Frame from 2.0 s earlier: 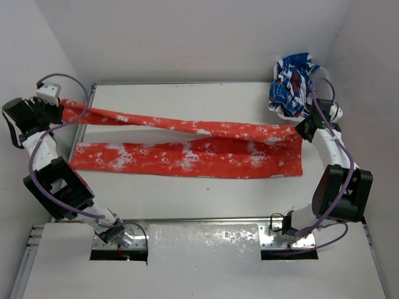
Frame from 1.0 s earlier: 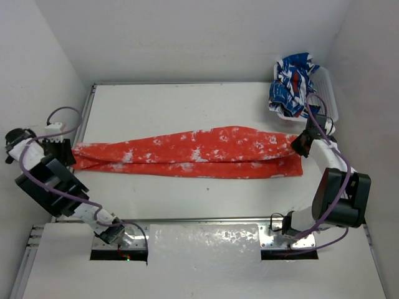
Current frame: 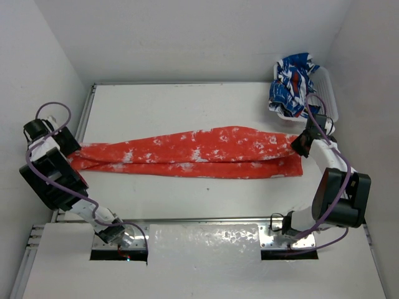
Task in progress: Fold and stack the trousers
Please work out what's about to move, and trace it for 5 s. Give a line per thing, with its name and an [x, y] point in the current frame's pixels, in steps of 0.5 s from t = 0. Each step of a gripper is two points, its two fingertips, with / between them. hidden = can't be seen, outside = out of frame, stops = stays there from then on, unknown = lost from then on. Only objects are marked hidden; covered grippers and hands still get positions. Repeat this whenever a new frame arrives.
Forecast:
red and white trousers: [199, 155] [199, 155] [193, 150] [197, 157] [197, 160] [198, 163] [198, 163] [198, 162] [200, 162] stops
robot's left gripper: [69, 155]/[78, 149] [77, 153]/[77, 153] [72, 109]/[72, 109] [72, 162]/[72, 162] [67, 156]/[67, 156] [66, 175]/[72, 174] [55, 148]/[65, 148] [90, 170]/[93, 170] [72, 144]/[79, 144] [74, 157]/[81, 156] [78, 163]/[81, 162]
robot's right gripper: [295, 149]/[295, 149] [295, 149]/[295, 149] [296, 140]/[296, 140] [294, 149]/[294, 149] [296, 150]/[296, 150] [294, 165]/[296, 167] [299, 137]/[309, 142] [273, 163]/[273, 163] [279, 161]/[279, 161] [283, 160]/[283, 160] [285, 160]/[285, 160]

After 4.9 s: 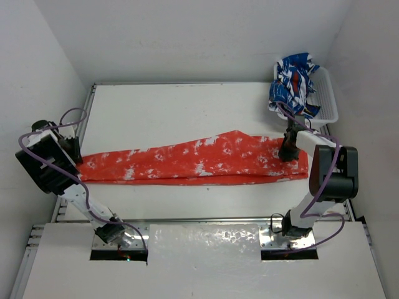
robot's left gripper: [78, 162]/[81, 162] [75, 161]/[81, 160] [79, 159]/[79, 159] [72, 144]/[72, 144] [62, 142]/[70, 142] [72, 160]/[79, 159] [73, 165]/[80, 163] [73, 166]/[80, 165] [72, 166]/[79, 165] [62, 161]/[70, 158] [72, 171]/[84, 166]
robot's right gripper: [284, 160]/[284, 160] [285, 160]/[285, 160] [286, 160]/[286, 160] [286, 162]/[286, 162] [284, 154]/[290, 154] [217, 167]/[222, 157] [219, 168]/[219, 167] [219, 169]/[219, 169] [223, 188]/[223, 184] [219, 180]/[221, 169] [248, 156]/[259, 152]

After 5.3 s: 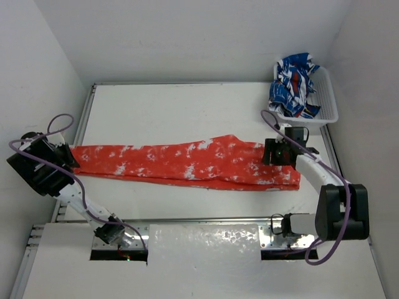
red and white trousers: [195, 164] [177, 153] [172, 148] [182, 150] [187, 152] [187, 151] [185, 149] [185, 149] [185, 149] [173, 144] [168, 139]
robot's left gripper: [78, 167]/[78, 167] [61, 142]/[62, 142] [104, 99]/[104, 100] [172, 123]/[172, 124] [190, 145]/[193, 147] [180, 126]/[189, 139] [125, 146]/[137, 146] [125, 147]/[137, 147] [119, 143]/[134, 144] [126, 144]/[126, 144] [124, 100]/[124, 100]
robot's right gripper: [263, 160]/[275, 160] [274, 168]/[286, 171] [258, 163]/[268, 166] [247, 152]/[255, 154] [245, 151]/[254, 153] [246, 150]/[257, 152] [249, 148]/[260, 150] [248, 155]/[258, 157] [247, 158]/[258, 160] [238, 158]/[248, 159] [216, 152]/[226, 152]

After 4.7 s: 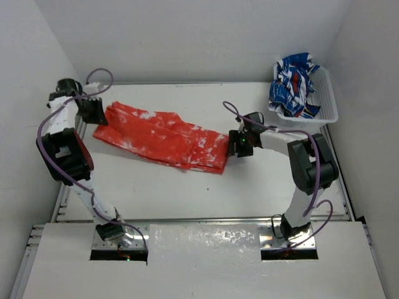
red and white trousers: [161, 138] [174, 139] [182, 142] [184, 140] [184, 139] [184, 139] [192, 144] [197, 145] [198, 145] [199, 145] [197, 138]
robot's left gripper: [108, 123]/[108, 123] [167, 118]/[167, 118] [193, 134]/[195, 135] [216, 138]/[219, 145] [156, 93]/[165, 99] [174, 107]/[180, 113] [174, 116]/[174, 116] [175, 103]/[181, 109] [169, 112]/[171, 114] [168, 138]/[170, 139] [168, 126]/[170, 127]
robot's right gripper: [227, 155]/[237, 156] [211, 150]/[220, 150] [212, 148]/[221, 150] [237, 134]/[246, 137] [195, 143]/[208, 145] [194, 148]/[197, 150] [214, 155]/[214, 155] [224, 148]/[232, 148] [221, 109]/[221, 109] [210, 125]/[210, 125] [221, 121]/[223, 121]

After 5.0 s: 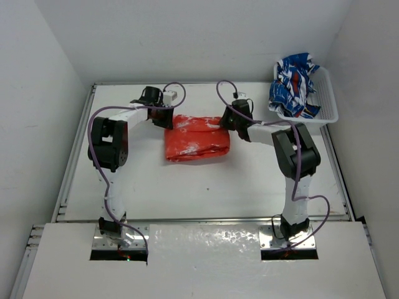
red and white trousers: [197, 138] [196, 138] [197, 139] [197, 137] [197, 136] [202, 131] [218, 116] [223, 109] stops
robot's left gripper: [168, 126]/[170, 127] [167, 126]/[170, 127] [168, 127]/[168, 127] [166, 120]/[170, 122] [158, 109]/[166, 112] [152, 116]/[160, 118] [145, 116]/[153, 117] [145, 115]/[153, 117] [144, 115]/[153, 117] [134, 124]/[143, 126] [124, 150]/[133, 151]
robot's right gripper: [221, 120]/[224, 121] [222, 137]/[235, 141] [226, 154]/[226, 154] [226, 151]/[235, 152] [222, 135]/[231, 137] [227, 131]/[227, 131] [248, 111]/[248, 111] [248, 104]/[252, 106] [251, 101]/[270, 106] [270, 162]/[291, 166] [276, 171]/[297, 178]

